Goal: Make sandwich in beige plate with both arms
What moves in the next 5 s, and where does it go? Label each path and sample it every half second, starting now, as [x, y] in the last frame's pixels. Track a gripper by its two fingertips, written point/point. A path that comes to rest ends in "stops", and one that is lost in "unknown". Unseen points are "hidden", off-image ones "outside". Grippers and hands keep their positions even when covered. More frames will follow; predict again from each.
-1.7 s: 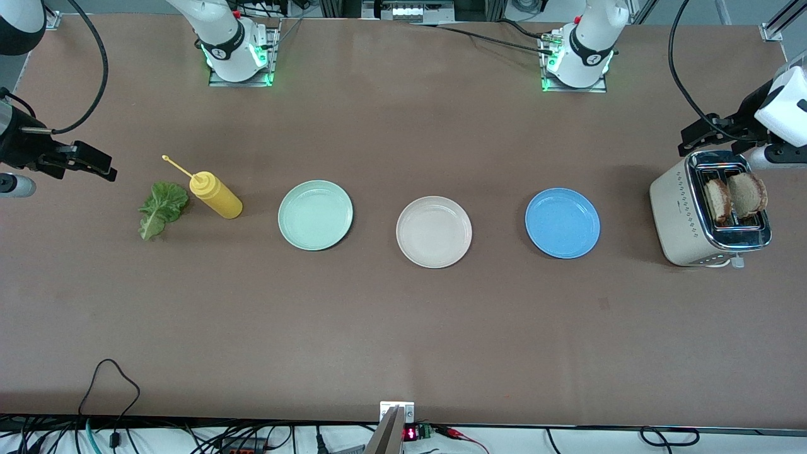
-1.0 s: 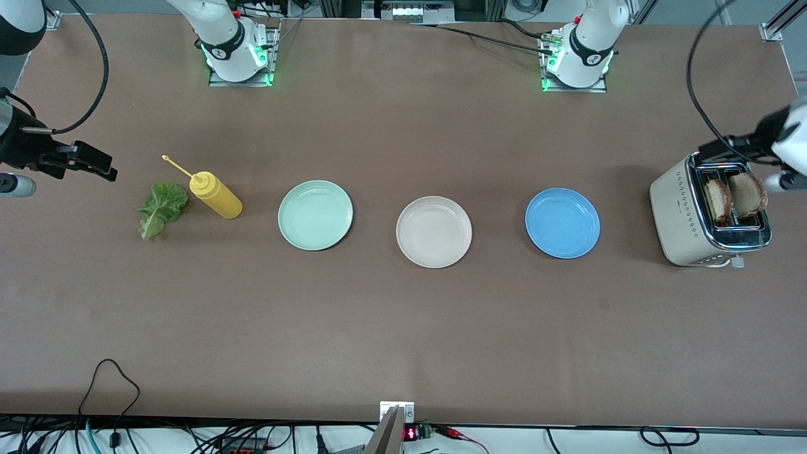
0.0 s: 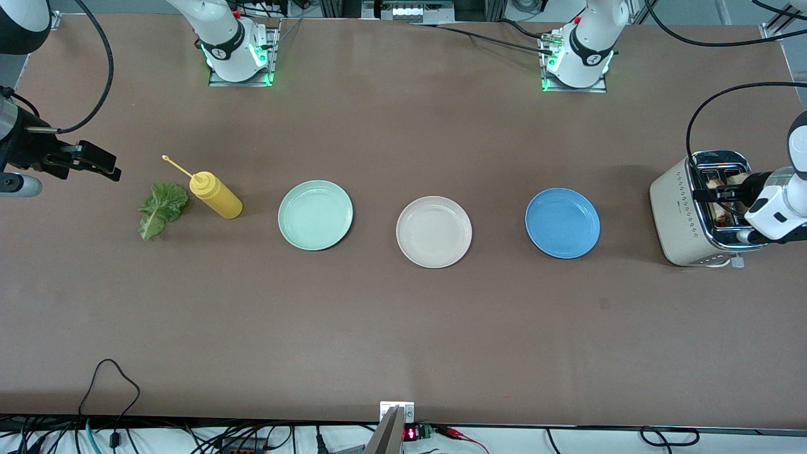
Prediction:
bread slice: [716, 199] [716, 199] [718, 200] [721, 201] [727, 199] [692, 185] [559, 170] [473, 188] [452, 204] [432, 220] [424, 225]
robot's left gripper: [695, 195]/[732, 191] [710, 192]/[735, 189] [715, 193]/[726, 192] [717, 196]/[721, 196] [749, 196]/[753, 196] [727, 168]/[731, 168] [561, 156]/[564, 157] [469, 185]/[471, 186] [437, 202]/[440, 202] [433, 213]/[435, 213] [424, 211]/[426, 211]
robot's right gripper: [68, 175]/[116, 176] [67, 174]/[115, 176] [68, 175]/[116, 176] [80, 175]/[125, 175] [83, 167]/[127, 168] [71, 171]/[118, 173] [71, 176]/[117, 179] [75, 179]/[120, 181] [102, 190]/[144, 192] [96, 191]/[134, 177] [115, 192]/[140, 164]

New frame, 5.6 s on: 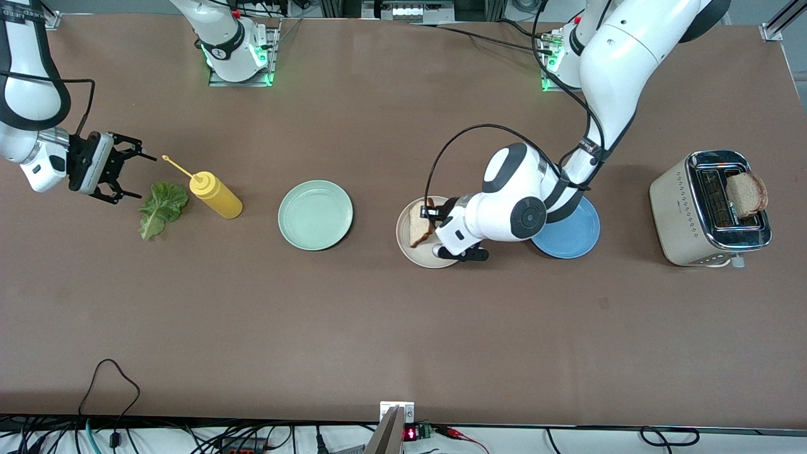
bread slice: [421, 226] [427, 227] [435, 230] stops
yellow mustard bottle: [214, 194] [214, 194] [214, 194] [214, 194] [214, 194] [214, 194] [214, 194] [217, 199] [227, 206] [248, 211] [277, 208]
robot's left gripper: [426, 213]/[428, 213] [438, 218]/[441, 218] [450, 222]/[454, 222] [440, 219]/[464, 221] [460, 225]/[492, 226] [547, 247]/[582, 245] [611, 253]/[652, 253] [650, 246]/[696, 245] [677, 229]/[727, 227] [695, 186]/[746, 185] [689, 182]/[739, 180]
robot's right gripper: [139, 195]/[153, 161] [162, 202]/[170, 168] [179, 208]/[186, 176] [189, 211]/[196, 180] [203, 210]/[209, 178] [206, 211]/[212, 180] [216, 212]/[222, 182] [220, 208]/[224, 189] [231, 220]/[236, 200] [250, 225]/[257, 204] [280, 224]/[289, 204]

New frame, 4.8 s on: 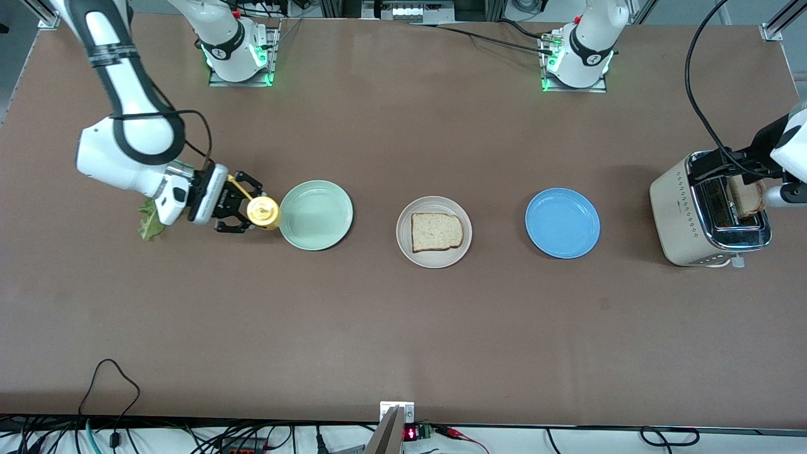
yellow mustard bottle: [262, 212] [296, 204] [331, 197] [366, 188] [379, 191] [385, 201] [382, 210] [382, 218] [378, 222] [336, 223] [256, 219]
robot's right gripper: [266, 225]/[274, 205] [292, 221]/[301, 201] [317, 210]/[327, 191] [348, 199]/[358, 181] [371, 200]/[380, 183] [377, 209]/[386, 193] [374, 220]/[383, 205] [374, 226]/[383, 210] [375, 228]/[386, 212] [330, 237]/[345, 219] [251, 229]/[261, 210]

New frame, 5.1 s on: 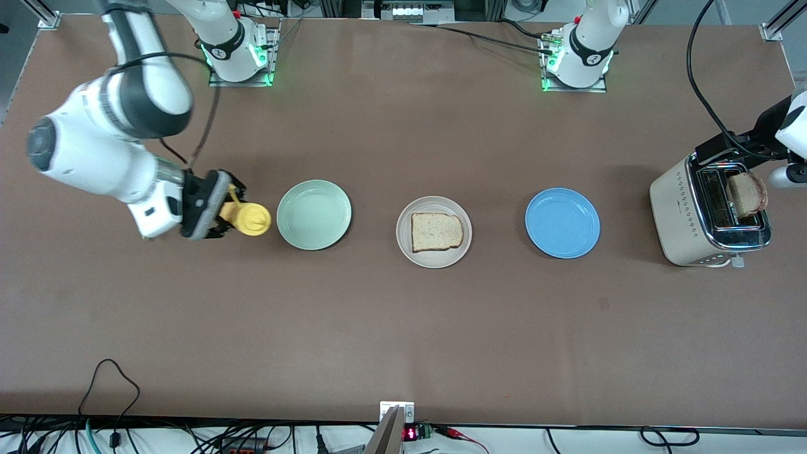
yellow mustard bottle: [246, 218] [228, 213] [211, 208] [222, 208] stops
robot's right gripper: [243, 228]/[252, 208] [220, 221]/[226, 201] [215, 219]/[219, 201] [227, 218]/[229, 201] [226, 220]/[229, 199] [222, 225]/[227, 193] [211, 226]/[217, 194] [169, 227]/[178, 195] [132, 228]/[146, 196] [121, 221]/[136, 198] [114, 232]/[138, 222]

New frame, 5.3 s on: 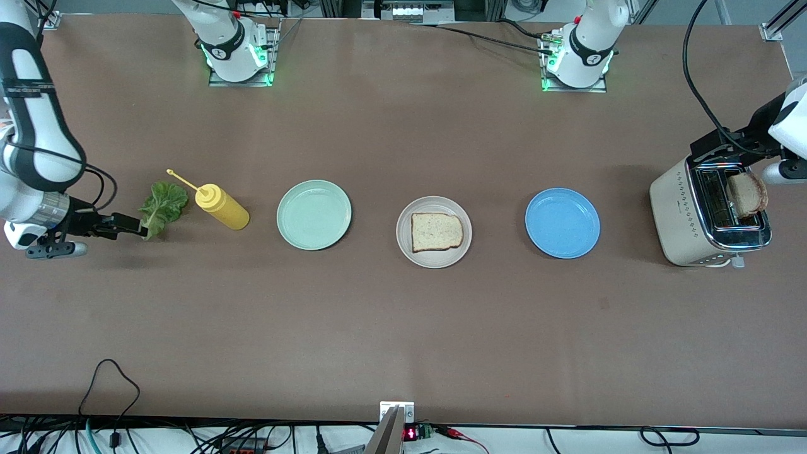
green lettuce leaf: [163, 208] [163, 208] [163, 208] [163, 208] [162, 206] [151, 204] [140, 201] [102, 172] [91, 147] [150, 141] [232, 148]
robot's right gripper: [116, 236]/[144, 233] [125, 230]/[155, 235] [128, 226]/[158, 233] [129, 228]/[158, 233] [143, 231]/[149, 232] [142, 232]/[144, 232] [123, 230]/[125, 230] [81, 203]/[83, 203] [60, 172]/[62, 172] [119, 170]/[120, 170] [202, 173]/[204, 174]

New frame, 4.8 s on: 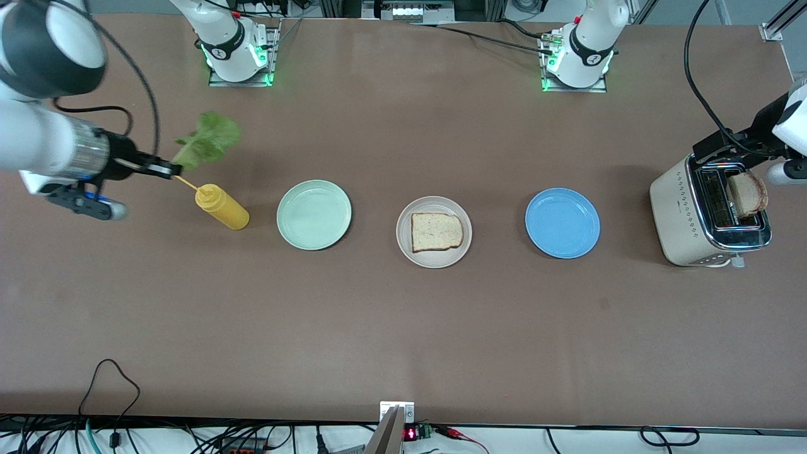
green lettuce leaf: [206, 141] [293, 163] [368, 197] [406, 227] [425, 232] [428, 236] stops
robot's left gripper: [692, 166]/[742, 165] [692, 166]/[742, 165] [693, 167]/[742, 165] [693, 167]/[742, 165] [692, 167]/[741, 165] [692, 167]/[741, 165] [692, 167]/[742, 165] [693, 167]/[742, 165] [690, 175]/[738, 173] [690, 190]/[734, 186] [733, 200]/[772, 195]
robot's right gripper: [176, 170]/[178, 170] [259, 185]/[260, 186] [333, 206]/[334, 207] [370, 226]/[370, 227] [389, 232]/[390, 234] [401, 232]/[402, 234] [401, 234]/[402, 237] [397, 224]/[403, 248] [365, 224]/[377, 256] [291, 216]/[311, 246] [177, 185]/[212, 202]

